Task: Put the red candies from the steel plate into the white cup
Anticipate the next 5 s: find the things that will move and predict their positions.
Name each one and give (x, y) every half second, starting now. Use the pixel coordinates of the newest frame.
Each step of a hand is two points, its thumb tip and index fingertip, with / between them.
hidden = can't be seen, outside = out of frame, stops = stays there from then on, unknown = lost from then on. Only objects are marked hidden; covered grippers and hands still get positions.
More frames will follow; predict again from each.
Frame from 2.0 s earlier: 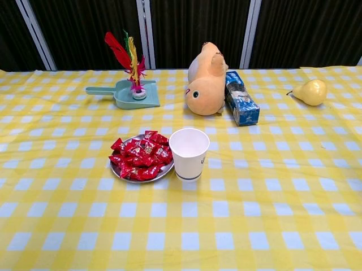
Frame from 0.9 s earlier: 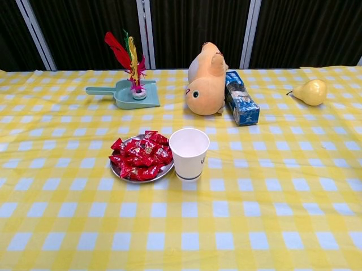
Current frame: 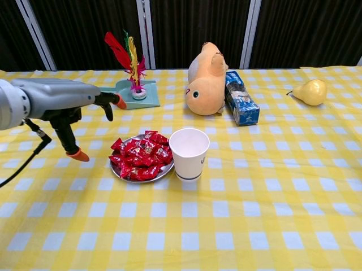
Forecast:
red wrapped candy: (130, 172) (130, 172) (132, 172) (130, 170) (110, 186) stops
red wrapped candy: (119, 160) (119, 160) (117, 161) (115, 161) (101, 160) (94, 168) stops
red wrapped candy: (120, 147) (120, 147) (120, 150) (115, 152) (110, 152) (105, 129) (124, 99) (169, 115) (184, 160) stops
red wrapped candy: (149, 147) (149, 147) (149, 151) (148, 155) stops
red wrapped candy: (139, 161) (139, 161) (139, 163) (139, 166) (135, 170) (132, 173) stops
red wrapped candy: (134, 148) (134, 148) (131, 152) (130, 154) (123, 156) (122, 150) stops
left robot hand: (88, 160)/(125, 108) (124, 173)/(155, 125) (128, 175)/(150, 142) (131, 173)/(150, 143) (128, 168)/(132, 158) (127, 142)/(129, 136) (152, 112)/(153, 106) (200, 125)/(200, 120) (216, 137)/(216, 130) (179, 131)/(180, 125) (122, 153)/(137, 130)

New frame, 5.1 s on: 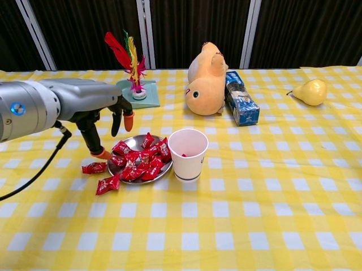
red wrapped candy: (146, 155) (146, 156) (146, 157) (139, 164) (130, 148) (146, 131) (184, 123) (221, 165) (218, 194) stops
red wrapped candy: (156, 163) (157, 162) (158, 160) (150, 160) (146, 162) stops
red wrapped candy: (164, 150) (165, 150) (166, 150) (162, 163) stops
red wrapped candy: (132, 173) (131, 171) (130, 169) (123, 168) (123, 164) (126, 163) stops
red wrapped candy: (122, 149) (121, 150) (120, 151) (115, 156) (115, 152) (116, 153) stops
left robot hand: (110, 157)/(128, 130) (119, 166)/(134, 140) (140, 172)/(153, 148) (137, 174)/(143, 159) (131, 156)/(133, 146) (146, 141)/(148, 130) (185, 133)/(185, 121) (194, 147)/(197, 137) (182, 144)/(190, 122) (166, 150)/(179, 120) (148, 164)/(165, 130)

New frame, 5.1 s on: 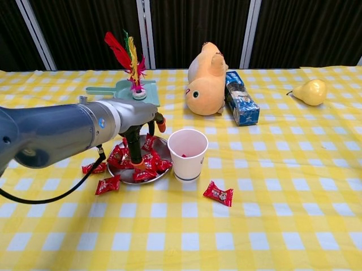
red wrapped candy: (144, 175) (143, 176) (143, 174) (145, 163) (150, 141) (170, 123) (194, 130) (202, 147) (244, 182) (268, 204) (268, 204)
red wrapped candy: (145, 163) (145, 163) (146, 161) (144, 153) (146, 132) (166, 110) (190, 116) (193, 136) (190, 152) stops
red wrapped candy: (149, 142) (144, 148) (138, 148) (135, 146) stops
left robot hand: (145, 167)/(162, 132) (143, 172)/(158, 143) (141, 174)/(151, 150) (142, 166)/(147, 150) (146, 144)/(148, 132) (166, 125)/(168, 110) (188, 131)/(192, 115) (193, 146)/(196, 130) (189, 142)/(194, 127) (158, 143)/(166, 123) (115, 157)/(127, 133)

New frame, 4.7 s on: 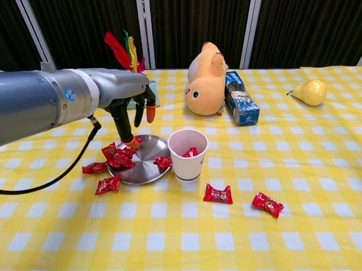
red wrapped candy: (124, 161) (124, 162) (127, 168) (130, 171) (131, 171) (131, 171) (131, 171) hidden hidden hidden (131, 171)
left robot hand: (139, 146)/(150, 123) (108, 161)/(119, 138) (110, 162)/(117, 147) (115, 159)/(119, 149) (133, 139)/(143, 115) (183, 134)/(209, 96) (225, 176)/(261, 136) (239, 190)/(267, 158) (243, 200)/(266, 172) (245, 206)/(265, 180) (254, 211)/(270, 190)

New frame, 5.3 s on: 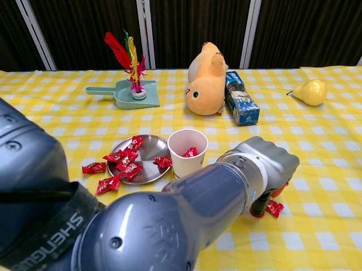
red wrapped candy: (269, 205) (269, 207) (264, 208) (260, 187) (239, 147) (191, 136) (178, 145) (181, 144) hidden hidden hidden
left robot hand: (260, 216)/(273, 196) (257, 214)/(268, 199) (252, 211)/(259, 199) (249, 190)/(253, 180) (230, 148)/(230, 141) (184, 134)/(184, 126) (170, 143)/(181, 126) (170, 153)/(194, 126) (175, 185)/(204, 157) (191, 197)/(214, 174) (203, 200)/(222, 180)

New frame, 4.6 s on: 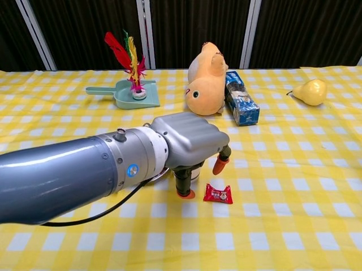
red wrapped candy: (218, 194) (218, 194) (218, 194) (218, 194) (218, 194) (218, 194) (218, 194) (218, 194) (218, 196) (220, 197) (235, 189)
left robot hand: (194, 196)/(215, 174) (205, 201)/(223, 181) (206, 191)/(223, 171) (219, 187)/(236, 167) (222, 192)/(241, 173) (220, 196)/(241, 177) (222, 196)/(244, 176) (221, 200)/(245, 180) (217, 203)/(238, 186) (216, 204)/(228, 191) (230, 194)/(236, 185)

